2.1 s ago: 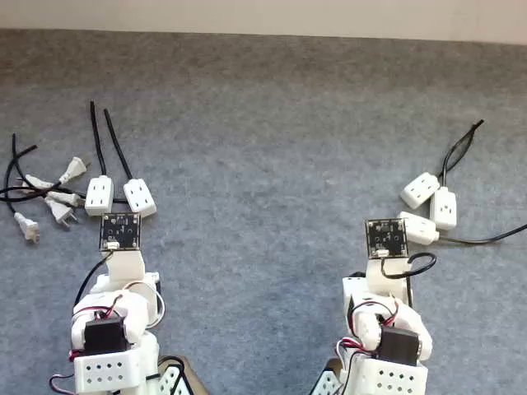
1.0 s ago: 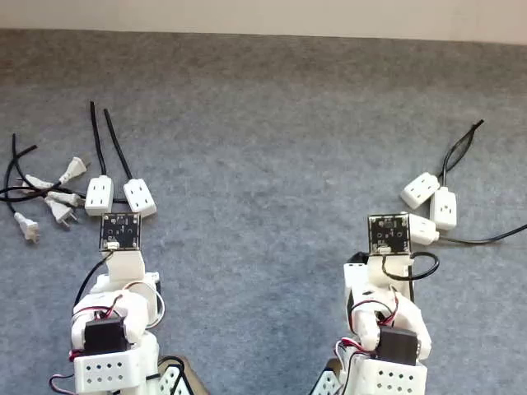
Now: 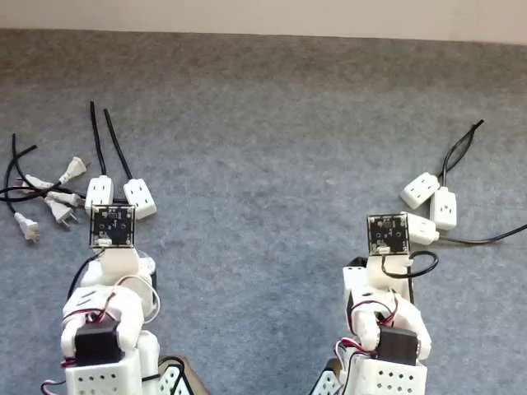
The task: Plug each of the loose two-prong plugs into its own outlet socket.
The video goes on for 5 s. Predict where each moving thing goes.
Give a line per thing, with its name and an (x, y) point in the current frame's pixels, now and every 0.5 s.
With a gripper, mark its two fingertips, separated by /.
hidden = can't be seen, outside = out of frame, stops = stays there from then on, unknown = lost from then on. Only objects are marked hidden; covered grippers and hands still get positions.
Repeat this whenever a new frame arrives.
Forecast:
white outlet socket with black cord: (140, 197) (140, 197) (140, 197) (141, 197) (145, 196) (142, 191) (183, 194) (251, 216) (256, 232) stops
left gripper: (122, 249)/(137, 249) (111, 221)/(159, 216) (116, 183)/(163, 180) (122, 194)/(167, 188) (127, 195)/(167, 186) (125, 190)/(159, 181) (170, 191)/(197, 189) (242, 207)/(266, 222) (219, 213)/(245, 234) (149, 189)/(185, 204) (80, 165)/(126, 173)

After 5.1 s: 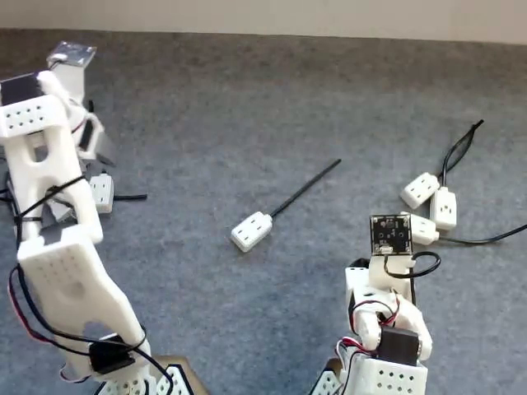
white two-prong plug with black cord: hidden hidden hidden hidden hidden hidden hidden (213, 143) (245, 165) (255, 179) (264, 193)
left gripper: (66, 160)/(114, 167) (66, 163)/(100, 171) (66, 165)/(86, 175) (65, 154)/(80, 164) (63, 136)/(78, 144) (68, 106)/(84, 111) (120, 113)/(138, 116) (203, 146)/(223, 146) (237, 161)/(258, 165) (249, 173)/(266, 179) (261, 185)/(275, 194)
right gripper: (363, 258)/(370, 258) (363, 258)/(370, 258) (363, 258)/(370, 258) (363, 258)/(370, 258) (363, 258)/(370, 258) (363, 258)/(370, 258) (363, 258)/(370, 258) (363, 258)/(370, 258) (371, 230)/(378, 230) (343, 216)/(350, 215) (314, 202)/(321, 201)

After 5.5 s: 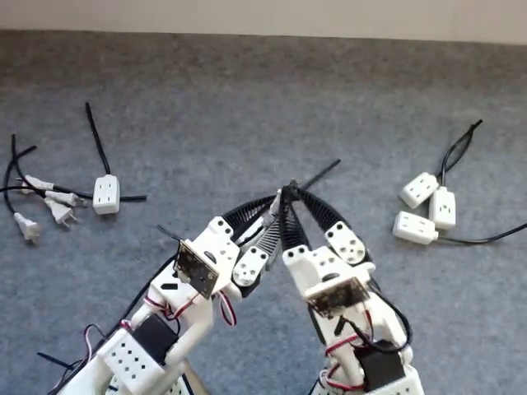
white two-prong plug with black cord: (273, 207) (273, 203) (273, 203) (273, 203) (273, 203) (273, 203) (273, 204) (276, 208) (279, 212) (270, 200) (248, 188)
left gripper: (273, 197)/(283, 208) (268, 196)/(283, 204) (268, 196)/(283, 204) (268, 196)/(284, 205) (268, 197)/(284, 205) (268, 197)/(284, 205) (269, 197)/(285, 206) (273, 202)/(287, 210) (277, 206)/(290, 215) (265, 195)/(280, 203) (242, 184)/(259, 189)
right gripper: (286, 188)/(293, 187) (339, 174)/(345, 174) (290, 174)/(296, 173) (316, 160)/(322, 159) (318, 131)/(324, 130) (312, 133)/(319, 132) (327, 153)/(332, 152) (313, 152)/(319, 151) (299, 152)/(306, 151) (326, 179)/(332, 178) (362, 197)/(368, 197)

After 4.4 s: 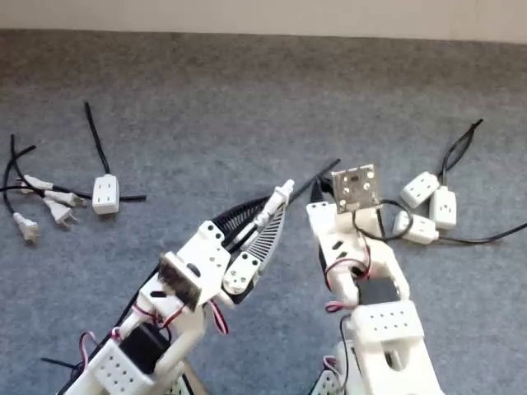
white outlet socket with black cord: (252, 231) (252, 231) (252, 231) (252, 231) (252, 231) (252, 231) (252, 231) (252, 231) (251, 232) (250, 233) (247, 241)
white two-prong plug with black cord: (275, 202) (251, 190) (233, 180) (225, 188) (222, 201) (235, 226) (239, 225) (240, 230) (240, 232) (240, 234) (236, 241)
left gripper: (270, 197)/(285, 206) (245, 186)/(262, 192) (228, 175)/(245, 179) (219, 186)/(236, 187) (215, 201)/(231, 200) (229, 229)/(244, 221) (232, 229)/(246, 221) (233, 233)/(247, 225) (233, 235)/(248, 226) (233, 236)/(248, 229) (229, 242)/(244, 237)
right gripper: (317, 178)/(323, 177) (360, 182)/(366, 182) (369, 260)/(375, 260) (367, 271)/(373, 271) (365, 280)/(371, 280) stops

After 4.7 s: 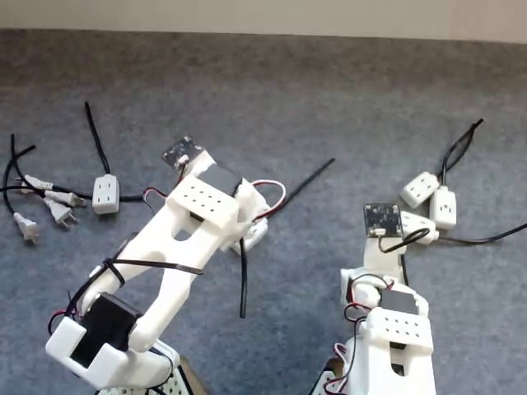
white outlet socket with black cord: (249, 235) (245, 246) (248, 253) (244, 251) (245, 261) hidden hidden hidden (232, 109) stops
white two-prong plug with black cord: (240, 235) (233, 245) hidden (230, 244) (230, 282) (230, 282) (240, 206) (244, 160) (247, 123) stops
left gripper: (232, 237)/(247, 230) (226, 246)/(241, 241) (227, 248)/(242, 249) (210, 235)/(238, 249) (244, 242)/(243, 286) (249, 248)/(249, 281) (240, 167)/(254, 189) (225, 131)/(245, 142) (196, 93)/(225, 95) (115, 75)/(156, 72) (54, 140)/(99, 139)

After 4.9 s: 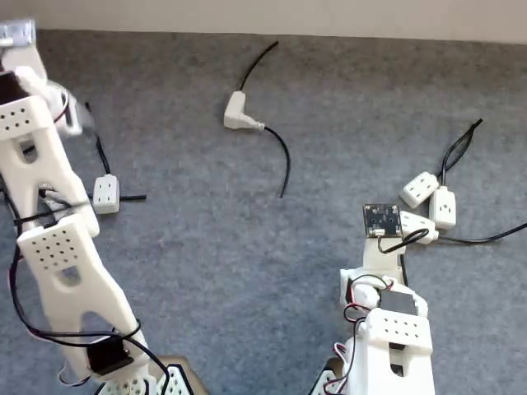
white outlet socket with black cord: (106, 194) (114, 196) (122, 197) (145, 201) (233, 215) (264, 227) stops
left gripper: (49, 136)/(95, 134) (73, 155)/(112, 156) (96, 173)/(128, 179) (132, 191)/(159, 200) (222, 205)/(247, 217) (251, 208)/(279, 221) (141, 160)/(174, 178) (42, 181)/(81, 207) (14, 214)/(51, 214) (15, 225)/(43, 212) (17, 227)/(40, 215)

